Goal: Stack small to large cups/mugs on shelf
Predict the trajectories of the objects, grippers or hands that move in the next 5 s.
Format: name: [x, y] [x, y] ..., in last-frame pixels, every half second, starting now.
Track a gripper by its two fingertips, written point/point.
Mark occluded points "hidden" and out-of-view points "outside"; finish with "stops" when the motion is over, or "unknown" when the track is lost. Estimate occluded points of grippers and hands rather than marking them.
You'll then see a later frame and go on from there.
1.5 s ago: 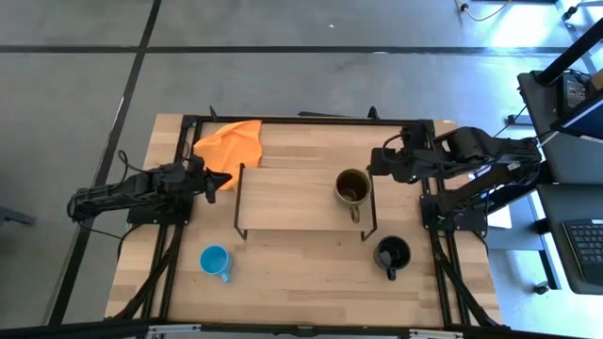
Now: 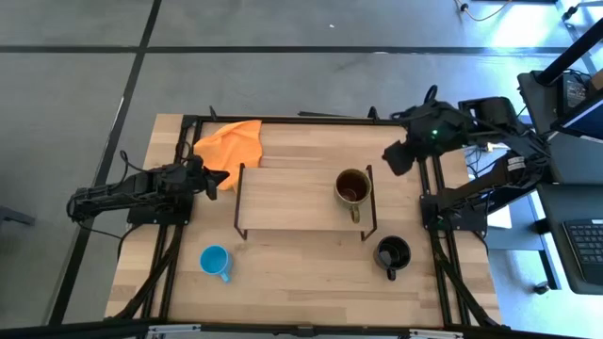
robot's right gripper: [382, 159]/[388, 155] [384, 185]/[390, 182] [397, 229]/[404, 225] [401, 246]/[408, 242] [401, 274]/[408, 267] [396, 273]/[403, 266] [394, 275]/[399, 267] [396, 277]/[403, 270] [404, 284]/[413, 280] [383, 289]/[392, 287] [348, 289]/[354, 286]

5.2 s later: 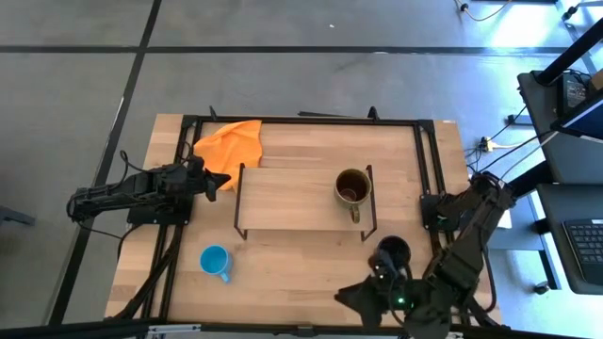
robot's left gripper: [230, 177]/[230, 178] [232, 183]/[232, 184] [232, 194]/[233, 194] [232, 190]/[233, 191] [232, 191]/[233, 192] [232, 191]/[233, 192] [232, 191]/[233, 192] [232, 191]/[232, 192] [232, 194]/[232, 195] [232, 199]/[232, 200] [232, 199]/[232, 200]
robot's right gripper: [335, 298]/[339, 293] [322, 290]/[324, 281] [318, 294]/[319, 283] [316, 300]/[315, 290] [312, 299]/[310, 288] [318, 319]/[312, 307] outside outside [302, 337]/[303, 327] [292, 284]/[292, 275] [305, 238]/[304, 228]

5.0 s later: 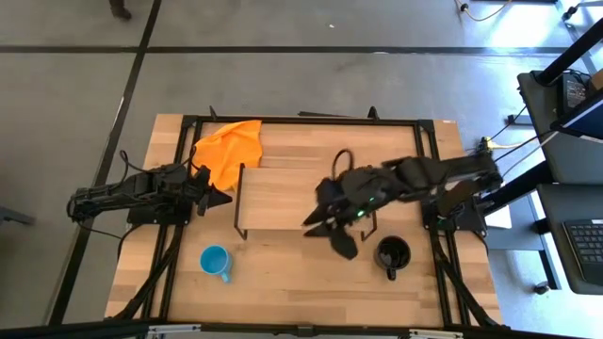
robot's left gripper: [232, 199]/[232, 200] [232, 198]/[232, 199] [232, 198]/[232, 199] [232, 196]/[232, 197] [232, 194]/[232, 195] [232, 187]/[232, 188] stops
robot's right gripper: [305, 238]/[304, 228] [355, 202]/[355, 192] [385, 200]/[388, 193] [406, 216]/[407, 209] [412, 208]/[414, 200] [395, 218]/[397, 210] [398, 219]/[400, 211] [398, 219]/[399, 211] [396, 219]/[398, 211] [391, 220]/[393, 213] [389, 220]/[391, 213]

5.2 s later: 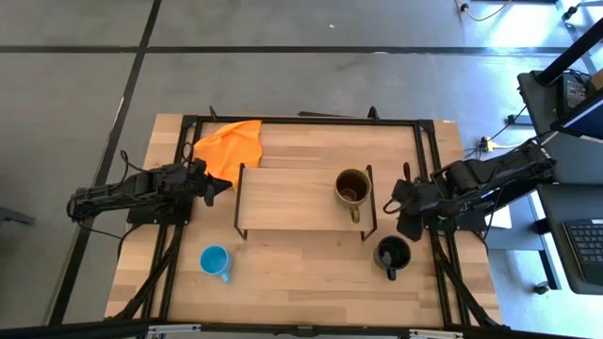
black mug: [392, 255] [392, 255] [392, 255] [392, 255] [392, 255] [394, 254] [396, 253] [400, 256] [401, 266] [374, 252] [336, 229]
robot's right gripper: [397, 221]/[400, 213] [408, 226]/[411, 219] [402, 238]/[407, 227] [399, 245]/[405, 235] [401, 245]/[407, 234] [402, 241]/[405, 236] [403, 240]/[404, 239] [406, 243]/[407, 242] [409, 252]/[409, 251] [383, 236]/[384, 235] [341, 222]/[342, 221]

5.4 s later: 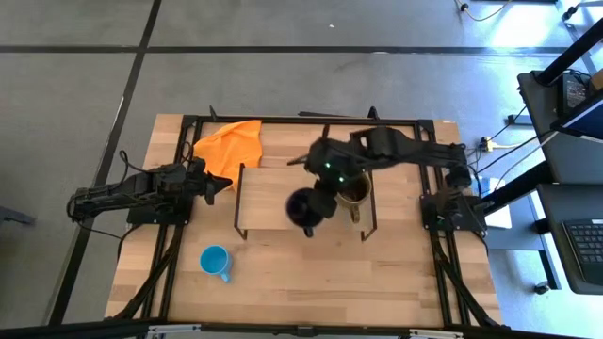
black mug: [305, 210] [308, 186] [303, 192] [306, 192] stops
robot's left gripper: [231, 181]/[232, 182] [231, 181]/[232, 182] [231, 181]/[232, 182] [231, 180]/[232, 181] [231, 180]/[232, 181] [231, 180]/[232, 181] [231, 180]/[232, 181] [224, 174]/[224, 174] [209, 187]/[209, 187] [214, 191]/[214, 192] [217, 204]/[217, 205]
robot's right gripper: [313, 196]/[313, 195] [316, 173]/[317, 172] [310, 178]/[311, 177] [316, 180]/[317, 179] [316, 179]/[317, 177] [319, 183]/[322, 179] [315, 169]/[317, 165] [304, 152]/[307, 147] [307, 144]/[309, 139] [308, 139]/[309, 134] [306, 133]/[308, 128]

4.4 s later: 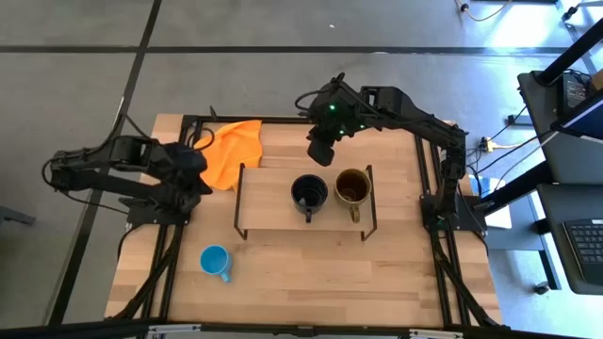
small blue cup: [216, 262] [216, 262] [216, 262] [216, 262] [216, 262] [215, 261] [218, 251] [225, 227] [233, 204] [247, 187] [257, 190]
robot's left gripper: [212, 192]/[212, 192] [217, 199]/[217, 199] [212, 226]/[213, 229] [207, 244]/[209, 250] [205, 248]/[208, 255] [202, 252]/[207, 257] [205, 251]/[206, 253] [206, 241]/[206, 241] [214, 190]/[214, 190] [244, 167]/[244, 167] [258, 173]/[258, 173]
robot's right gripper: [308, 139]/[309, 134] [306, 135]/[308, 130] [309, 122]/[311, 118] [311, 116]/[314, 111] [311, 115]/[314, 111] [311, 115]/[314, 111] [311, 115]/[314, 111] [315, 112]/[318, 108] [330, 118]/[332, 114] [334, 118]/[336, 114] [337, 117]/[340, 113]

